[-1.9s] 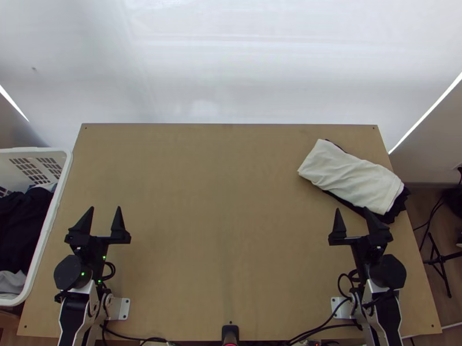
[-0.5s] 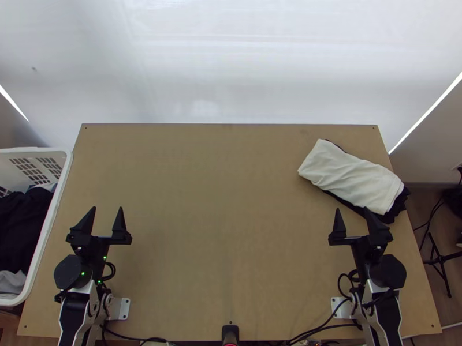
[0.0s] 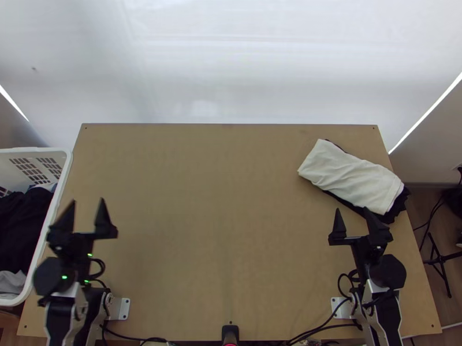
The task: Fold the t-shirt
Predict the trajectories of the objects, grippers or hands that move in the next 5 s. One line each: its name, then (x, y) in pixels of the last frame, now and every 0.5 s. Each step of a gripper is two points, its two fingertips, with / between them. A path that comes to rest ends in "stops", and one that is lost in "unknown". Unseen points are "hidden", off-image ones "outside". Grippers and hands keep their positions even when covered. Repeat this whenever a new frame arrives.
dark navy t-shirt: (19, 227) (19, 227) (19, 227) (19, 227) (19, 226) (17, 214) (31, 183) (125, 196) (143, 201) (172, 197) (224, 206)
robot's left gripper: (76, 199)/(106, 197) outside/(1, 138) outside outside/(14, 208) (19, 225)/(23, 221) outside outside (109, 155)/(109, 155) (120, 171)/(120, 171) (166, 167)/(166, 167) (214, 182)/(214, 182)

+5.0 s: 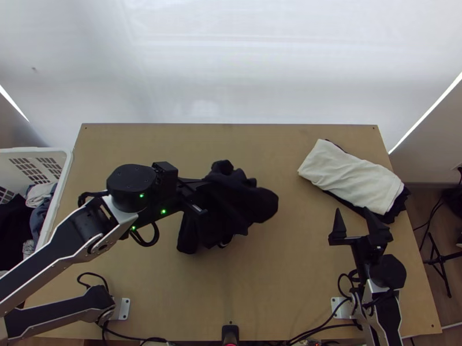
dark navy t-shirt: (224, 206) (195, 216) (179, 223) (171, 230) stops
robot's left gripper: (214, 182)/(214, 182) (169, 201)/(169, 201) (147, 228)/(147, 228) (143, 238)/(160, 252) (112, 187)/(136, 191) (90, 188)/(116, 183) (91, 196)/(117, 190) (96, 197)/(121, 191) (99, 196)/(124, 189) (98, 194)/(122, 188) (93, 191)/(117, 184)
robot's right gripper: (335, 209)/(364, 207) (334, 209)/(364, 207) (335, 209)/(364, 207) (335, 209)/(364, 207) (335, 209)/(364, 207) (335, 209)/(364, 207) (332, 209)/(361, 207) (314, 194)/(342, 187) (243, 183)/(264, 163) (190, 211)/(207, 194) (179, 218)/(195, 204)

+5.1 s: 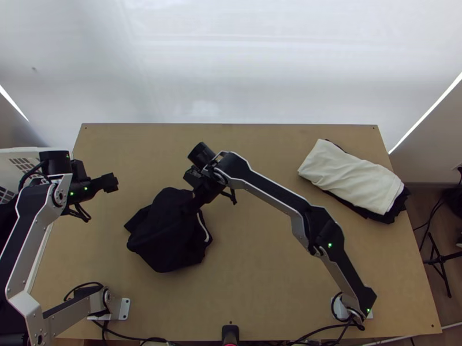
dark navy t-shirt: (170, 231) (177, 226) (211, 214) (232, 210) (236, 214) (237, 218) (237, 218) (237, 218) (236, 220) (236, 222) (236, 224)
robot's left gripper: (92, 191)/(117, 183) (91, 186)/(116, 178) (99, 182)/(123, 175) (107, 173)/(131, 167) (119, 170)/(143, 166) (125, 168)/(149, 164) (127, 164)/(151, 161) (130, 160)/(154, 157) (131, 156)/(155, 153) (133, 152)/(157, 149) (132, 149)/(156, 147)
robot's right gripper: (179, 219)/(194, 206) (196, 210)/(197, 209) (256, 182)/(257, 182) (287, 181)/(288, 181) (284, 219)/(284, 219) (270, 251)/(282, 236) (275, 200)/(288, 191) (278, 202)/(290, 197) (282, 197)/(282, 197) (254, 219)/(254, 219) (246, 246)/(256, 232)

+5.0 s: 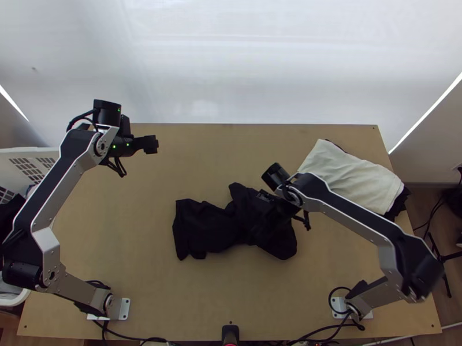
dark navy t-shirt: (236, 224) (236, 224) (236, 224) (236, 224) (235, 223) (236, 222) (243, 216) (249, 215) (249, 214) (249, 213) (242, 184)
robot's left gripper: (132, 149)/(156, 147) (132, 150)/(156, 147) (132, 148)/(156, 145) (131, 148)/(156, 146) (129, 149)/(154, 147) (130, 145)/(156, 143) (148, 154)/(172, 157) (177, 188)/(198, 199) (193, 200)/(211, 215) (203, 192)/(203, 192) (182, 137)/(182, 137)
robot's right gripper: (246, 246)/(256, 232) (254, 231)/(261, 219) (253, 232)/(260, 221) (248, 229)/(256, 218) (249, 224)/(253, 217) (264, 195)/(264, 195) (296, 175)/(297, 175) (313, 176)/(313, 176) (315, 178)/(316, 178) (321, 171)/(322, 171) (329, 151)/(330, 151)

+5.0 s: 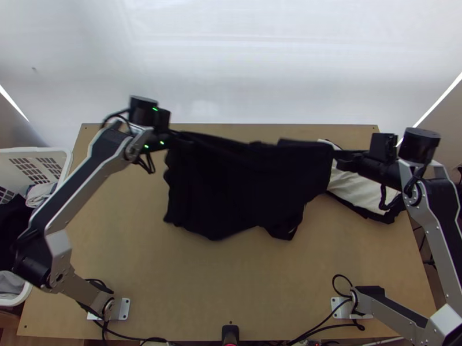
dark navy t-shirt: (242, 184) (251, 201) (253, 205) stops
robot's left gripper: (182, 137)/(182, 137) (181, 186)/(181, 186) (209, 231)/(209, 231) (218, 201)/(237, 213) (183, 189)/(205, 197) (176, 210)/(198, 220) (182, 213)/(200, 221) (186, 217)/(193, 220) (188, 211)/(195, 214) (187, 213)/(194, 216) (191, 215)/(191, 215)
robot's right gripper: (329, 151)/(330, 151) (330, 166)/(330, 166) (327, 172)/(328, 172) (326, 174)/(326, 174) (323, 171)/(323, 171) (322, 171)/(322, 171) (322, 174)/(322, 174) stops

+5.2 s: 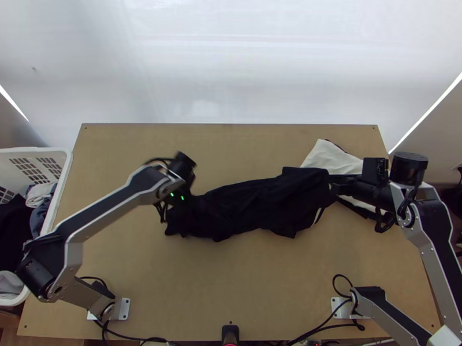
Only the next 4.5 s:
dark navy t-shirt: (253, 206) (240, 173) (228, 135) (222, 141) (226, 229) (233, 248) (236, 240) (231, 229) (227, 218) (222, 208)
robot's left gripper: (190, 204)/(190, 204) (140, 128)/(140, 128) (69, 77)/(69, 77) outside outside (99, 184)/(99, 184) (132, 163)/(132, 163) (136, 151)/(136, 151) (130, 147)/(130, 147) (127, 142)/(130, 141)
robot's right gripper: (324, 176)/(325, 176) (332, 153)/(332, 153) (344, 95)/(345, 95) (425, 134)/(426, 134) (439, 191)/(439, 190) (348, 180)/(348, 180) (315, 155)/(316, 155) (301, 138)/(301, 138) (294, 131)/(294, 131) (283, 124)/(288, 123)

